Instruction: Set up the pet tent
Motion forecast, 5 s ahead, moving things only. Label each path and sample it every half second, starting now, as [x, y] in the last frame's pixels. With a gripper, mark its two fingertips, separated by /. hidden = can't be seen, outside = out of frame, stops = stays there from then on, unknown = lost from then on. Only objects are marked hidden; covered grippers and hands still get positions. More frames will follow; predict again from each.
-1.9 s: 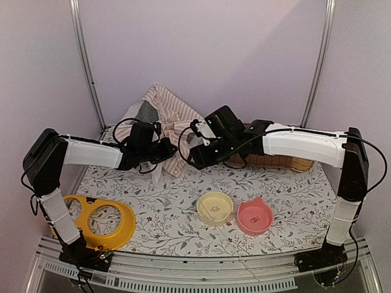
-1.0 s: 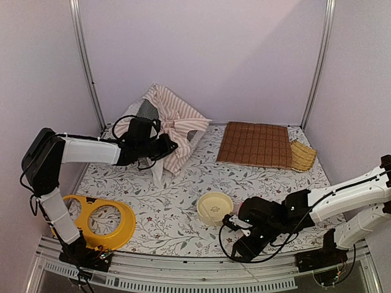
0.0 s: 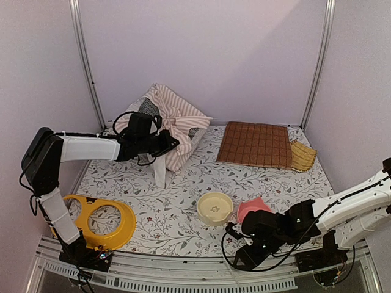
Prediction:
pink striped fabric pet tent: [164, 128] [164, 128] [164, 127] [162, 127] [158, 126] [155, 125] [153, 124] [148, 130] [142, 140] [139, 143] [138, 142]
thin white tent pole: [182, 182] [182, 182] [182, 182] [181, 181] [179, 178] [176, 177] [173, 176] [172, 175] stops
thin white tent pole: [194, 120] [194, 120] [194, 119] [193, 119] [190, 118] [188, 116] [185, 114] [183, 117] [181, 124] stops
robot's left gripper: [176, 142]/[176, 142] [176, 142]/[176, 142] [176, 142]/[177, 141] [175, 140]/[177, 139] [163, 126]/[172, 122] [154, 126]/[164, 122] [147, 128]/[158, 124] [141, 125]/[151, 118] [126, 137]/[134, 132] [137, 177]/[148, 174] [154, 174]/[165, 172]
robot's right gripper: [234, 268]/[242, 262] [228, 275]/[235, 269] [228, 277]/[231, 275] [227, 272]/[227, 272] [221, 266]/[222, 266] [220, 259]/[220, 259] [221, 257]/[221, 257] [222, 258]/[222, 257] [222, 253]/[223, 252] [218, 243]/[219, 242] [215, 241]/[216, 240]

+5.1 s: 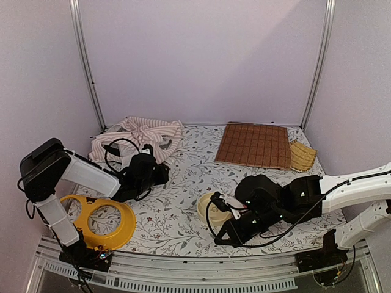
pink striped fabric pet tent: [138, 142] [138, 142] [139, 139] [151, 141] [157, 138] [154, 134] [152, 132] stops
thin white tent pole: [170, 173] [171, 171] [178, 164] [188, 160] [183, 151] [174, 144] [172, 141] stops
thin white tent pole: [180, 126] [180, 126] [180, 125] [191, 122] [195, 112] [193, 103] stops
robot's left gripper: [157, 170]/[168, 168] [154, 171]/[166, 168] [164, 159]/[165, 159] [190, 162]/[191, 162] [191, 187]/[191, 187] [186, 201]/[186, 201] [183, 199]/[183, 199] [184, 198]/[185, 198] [183, 198]/[183, 199] [182, 198]/[183, 198] [180, 193]/[180, 194]
robot's right gripper: [216, 241]/[216, 240] [214, 239]/[215, 239] [208, 229]/[209, 228] [200, 206]/[200, 206] [188, 182]/[188, 182] [171, 161]/[171, 161] [168, 156]/[168, 156] [169, 158]/[169, 158] [169, 158]/[169, 158] [168, 161]/[168, 161] [167, 161]/[168, 161]

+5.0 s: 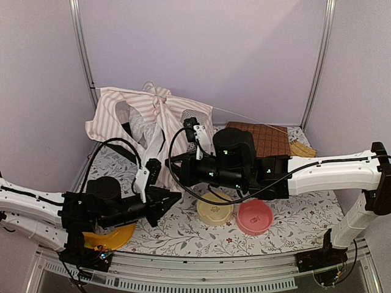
pink striped fabric pet tent: [150, 132] [150, 132] [149, 132] [148, 133] [154, 141] [162, 149] [175, 152] [183, 158] [183, 168] [182, 172] [182, 175]
thin white tent pole: [169, 142] [167, 139] [165, 136] [163, 134] [169, 135] [178, 135] [191, 133] [194, 136] [190, 147] [187, 156] [185, 161]
thin white tent pole: [192, 101] [191, 102] [190, 103] [189, 106] [193, 115] [198, 122] [206, 123] [210, 128] [211, 135] [208, 146] [206, 153]
robot's left gripper: [180, 194]/[181, 194] [180, 192]/[180, 192] [179, 188]/[179, 188] [172, 180]/[177, 181] [153, 158]/[161, 157] [101, 93]/[110, 86] [99, 94]/[111, 87] [137, 112]/[143, 108] [141, 115]/[148, 112] [137, 124]/[146, 121] [139, 134]/[147, 130]
robot's right gripper: [167, 161]/[168, 161] [167, 163]/[167, 162] [167, 160]/[168, 160] [170, 171]/[171, 171] [174, 180]/[175, 180] [198, 182]/[199, 182] [229, 171]/[229, 171] [237, 177]/[237, 176] [235, 178]/[236, 178] [237, 181]/[237, 181] [242, 188]/[258, 179]

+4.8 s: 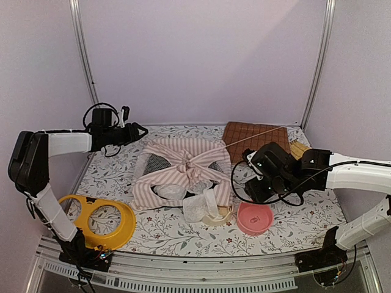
pink striped fabric pet tent: [182, 175] [182, 175] [182, 175] [182, 182] [180, 191] [180, 190] [180, 189] [179, 187] [176, 181] [191, 170] [203, 164]
thin white tent pole: [185, 161] [185, 161] [185, 161] [195, 181] [190, 197] [188, 193] [188, 193] [186, 188] [176, 169] [191, 145] [201, 132]
thin white tent pole: [206, 153] [206, 153] [206, 153] [205, 164] [203, 177] [205, 174] [205, 173] [203, 173] [199, 163] [205, 150] [211, 144]
robot's left gripper: [139, 135]/[147, 132] [134, 139]/[142, 134] [133, 134]/[140, 127] [145, 140]/[145, 140] [152, 155]/[152, 155] [154, 145]/[154, 145] [155, 144]/[155, 144] [152, 140]/[152, 140] [147, 130]/[147, 130] [164, 143]/[164, 143] [145, 136]/[146, 132]
robot's right gripper: [246, 190]/[259, 182] [225, 179]/[242, 173] [232, 172]/[249, 170] [240, 161]/[253, 162] [192, 159]/[212, 157] [203, 179]/[221, 175] [196, 171]/[212, 167] [189, 189]/[203, 180] [191, 173]/[191, 173] [233, 167]/[234, 167] [221, 143]/[221, 143]

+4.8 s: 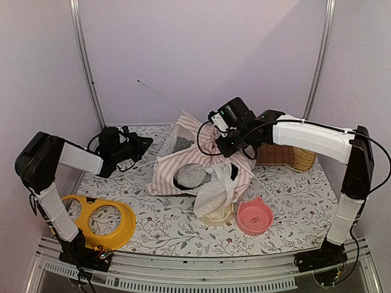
pink striped fabric pet tent: [202, 162] [205, 168] [205, 173] [209, 177] [210, 180] [210, 182] [211, 184] [211, 185] stops
thin white tent pole: [203, 129] [198, 137] [196, 145] [198, 155] [213, 167] [229, 177] [247, 183] [248, 186] [243, 184] [245, 186] [247, 187]
thin white tent pole: [209, 142] [215, 147] [217, 152] [220, 157] [220, 164] [220, 170] [220, 171] [221, 171] [223, 172] stops
robot's left gripper: [151, 140]/[151, 140] [137, 120]/[140, 110] [134, 115]/[136, 108] [131, 120]/[131, 120] [144, 131]/[144, 131] [163, 139]/[163, 138] [165, 143]/[165, 143] [150, 141]/[153, 131] [133, 142]/[136, 136] [136, 149]/[139, 143] [143, 148]/[143, 147]
robot's right gripper: [223, 145]/[223, 145] [227, 156]/[227, 156] [222, 157]/[223, 157] [222, 149]/[223, 148] [207, 149]/[214, 141] [176, 155]/[187, 146] [166, 161]/[173, 155] [174, 157]/[174, 157] [182, 164]/[182, 164] [184, 165]/[184, 165] [180, 168]/[186, 165]

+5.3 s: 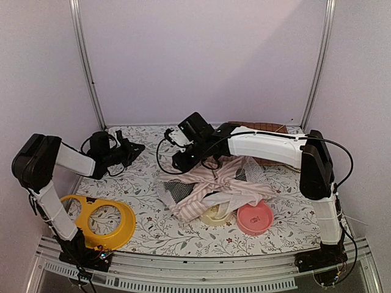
thin white tent pole: [249, 187] [250, 189] [250, 189] [250, 189] [250, 189] [249, 187] [248, 186] [252, 188] [255, 189] stops
robot's left gripper: [145, 148]/[145, 147] [150, 145]/[151, 145] [151, 145]/[151, 145] [151, 144]/[151, 144] [151, 143]/[151, 143] [146, 151]/[150, 144] [137, 148]/[141, 143] [151, 164]/[155, 159] [156, 171]/[160, 164] [159, 167]/[161, 159] [163, 168]/[164, 163]
robot's right gripper: [173, 167]/[181, 161] [162, 162]/[167, 157] [165, 161]/[167, 160] [164, 160]/[166, 158] [165, 160]/[165, 160] [168, 158]/[168, 158] [171, 155]/[171, 155] [175, 164]/[175, 164] [179, 174]/[180, 174] stops

